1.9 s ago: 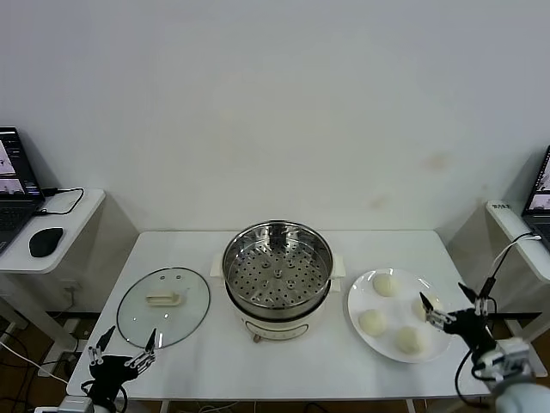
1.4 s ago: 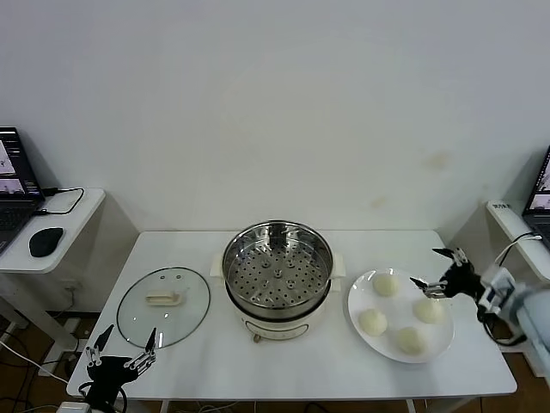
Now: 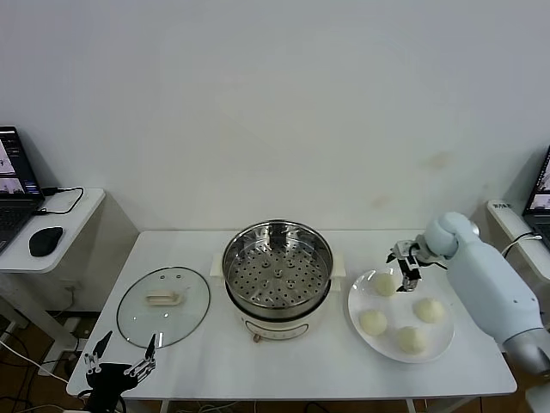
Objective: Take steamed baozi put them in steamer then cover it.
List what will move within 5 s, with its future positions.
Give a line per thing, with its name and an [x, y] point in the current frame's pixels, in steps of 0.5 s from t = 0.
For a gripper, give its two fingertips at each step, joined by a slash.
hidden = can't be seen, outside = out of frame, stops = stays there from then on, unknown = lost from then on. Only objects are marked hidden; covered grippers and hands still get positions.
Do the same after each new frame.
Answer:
white baozi: [385, 285] [385, 285] [384, 275] [383, 265] [371, 249] [317, 205] [290, 207] [281, 220] [277, 233] [275, 241] [273, 247]
robot's right gripper: [390, 264]/[396, 291] [385, 268]/[391, 295] [386, 271]/[391, 295] [388, 270]/[391, 289] [366, 226]/[369, 245] [306, 194]/[317, 213] [277, 201]/[297, 214] [272, 218]/[293, 226] [266, 235]/[287, 242] [262, 243]/[283, 249] [264, 244]/[287, 251]

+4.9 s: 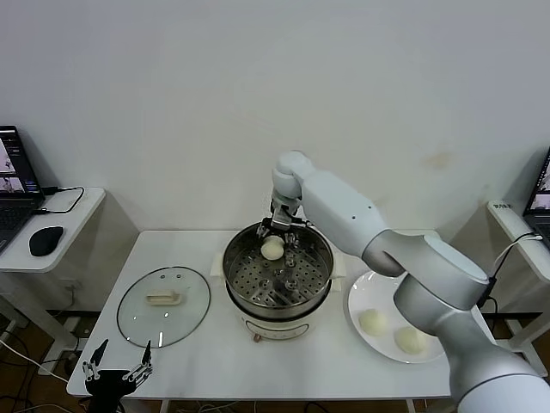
white baozi: [372, 323] [372, 323] [372, 323] [372, 323] [372, 323] [372, 323] [372, 323] [372, 323] [372, 322] [374, 317] [377, 291]
robot's left gripper: [109, 337]/[151, 338] [110, 337]/[152, 339] [114, 335]/[156, 338] [121, 329]/[163, 334] [122, 332]/[164, 337] [122, 337]/[163, 341] [123, 339]/[164, 343] [123, 340]/[164, 344] [124, 340]/[165, 344] [126, 339]/[166, 343] [129, 333]/[169, 337]
robot's right gripper: [264, 245]/[285, 251] [263, 232]/[292, 244] [285, 197]/[309, 221] [354, 208]/[365, 240] [382, 261]/[390, 293] [380, 289]/[388, 320] [376, 303]/[384, 334] [374, 308]/[382, 337] [372, 308]/[379, 336] [376, 310]/[381, 328] [385, 286]/[389, 304]

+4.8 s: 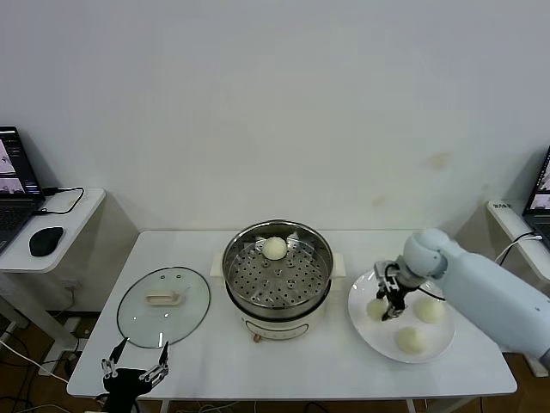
white baozi: [379, 310] [374, 262] [319, 236] [286, 250] [253, 264] [247, 269] stops
robot's left gripper: [128, 336]/[169, 340] [123, 330]/[164, 334] [117, 320]/[159, 324] [112, 317]/[155, 320] [113, 317]/[156, 319] [114, 317]/[156, 319] [114, 315]/[157, 318] [113, 321]/[156, 324] [118, 327]/[161, 330] [119, 332]/[161, 335] [120, 334]/[162, 336]
robot's right gripper: [382, 300]/[386, 317] [372, 250]/[376, 268] [317, 228]/[321, 246] [277, 245]/[281, 261] [255, 257]/[258, 274] [248, 259]/[252, 280] [258, 238]/[263, 266] [318, 212]/[327, 243] [384, 251]/[395, 283] [402, 292]/[414, 324] [409, 314]/[421, 346]

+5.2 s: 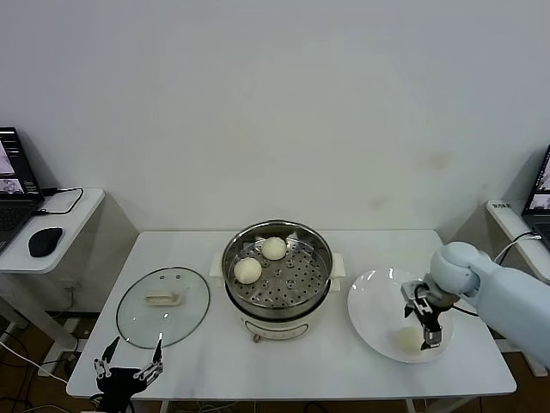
white baozi: [411, 340] [411, 340] [412, 340] [413, 320] [385, 271] [336, 236] [296, 247] [280, 272] [276, 287] [272, 292] [272, 292]
robot's left gripper: [121, 334]/[162, 337] [122, 336]/[164, 339] [123, 337]/[165, 340] [127, 336]/[168, 339] [124, 329]/[165, 331] [118, 327]/[160, 329] [107, 329]/[151, 329] [102, 328]/[147, 327] [106, 327]/[150, 326] [111, 325]/[155, 325] [115, 323]/[158, 323]
robot's right gripper: [409, 318]/[422, 350] [409, 323]/[421, 354] [411, 329]/[420, 354] [417, 317]/[425, 338] [389, 259]/[396, 279] [328, 217]/[342, 237] [286, 240]/[307, 253] [268, 271]/[292, 277] [265, 286]/[288, 288] [259, 291]/[288, 293] [264, 251]/[297, 263]

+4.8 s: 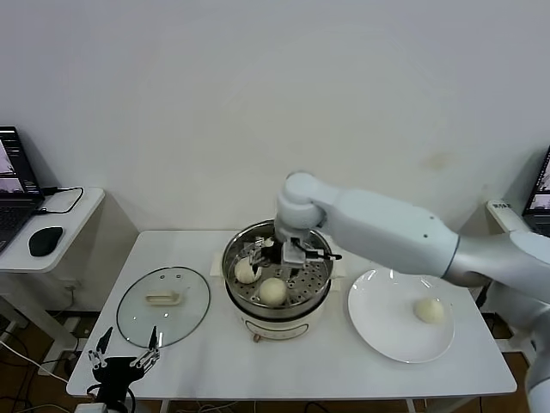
white baozi: [428, 311] [428, 311] [428, 311] [428, 311] [428, 311] [428, 311] [428, 311] [426, 301] [392, 268] [350, 236] [318, 242]
robot's left gripper: [113, 324]/[156, 324] [120, 321]/[162, 322] [129, 323]/[170, 325] [129, 333]/[170, 335] [130, 339]/[170, 341] [128, 338]/[169, 340] [128, 339]/[168, 341] [130, 336]/[170, 338] [128, 326]/[169, 328] [123, 319]/[165, 321] [123, 314]/[164, 315]
robot's right gripper: [257, 274]/[291, 280] [302, 215]/[325, 241] [380, 223]/[390, 254] [416, 261]/[423, 290] [425, 290]/[431, 318] [429, 294]/[436, 323] [429, 298]/[435, 325] [428, 295]/[432, 315] [409, 259]/[412, 280] [355, 225]/[358, 247] [314, 228]/[318, 250]

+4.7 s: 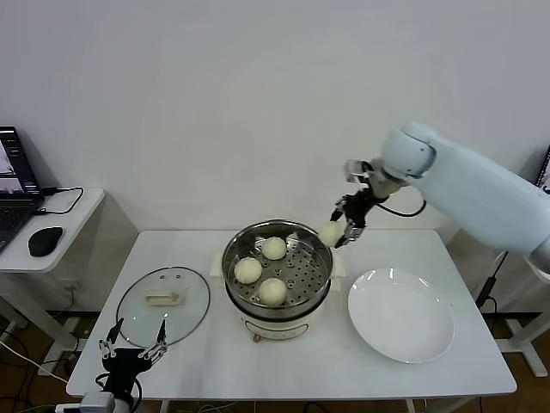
white baozi: [332, 234] [309, 247] [297, 258] [302, 264] [305, 268] stops
robot's left gripper: [124, 316]/[166, 319] [121, 313]/[163, 315] [119, 311]/[161, 312] [122, 311]/[164, 312] [120, 310]/[162, 311] [118, 314]/[161, 315] [120, 316]/[162, 317] [120, 301]/[162, 307] [144, 276]/[167, 297] [152, 278]/[159, 299] [154, 279]/[156, 300]
robot's right gripper: [337, 224]/[341, 246] [303, 234]/[307, 255] [300, 251]/[304, 271] [306, 255]/[310, 275] [309, 245]/[314, 272] [307, 200]/[305, 231] [340, 162]/[318, 190] [411, 213]/[379, 220] [449, 256]/[415, 254] [460, 270]/[425, 266] [469, 273]/[433, 268]

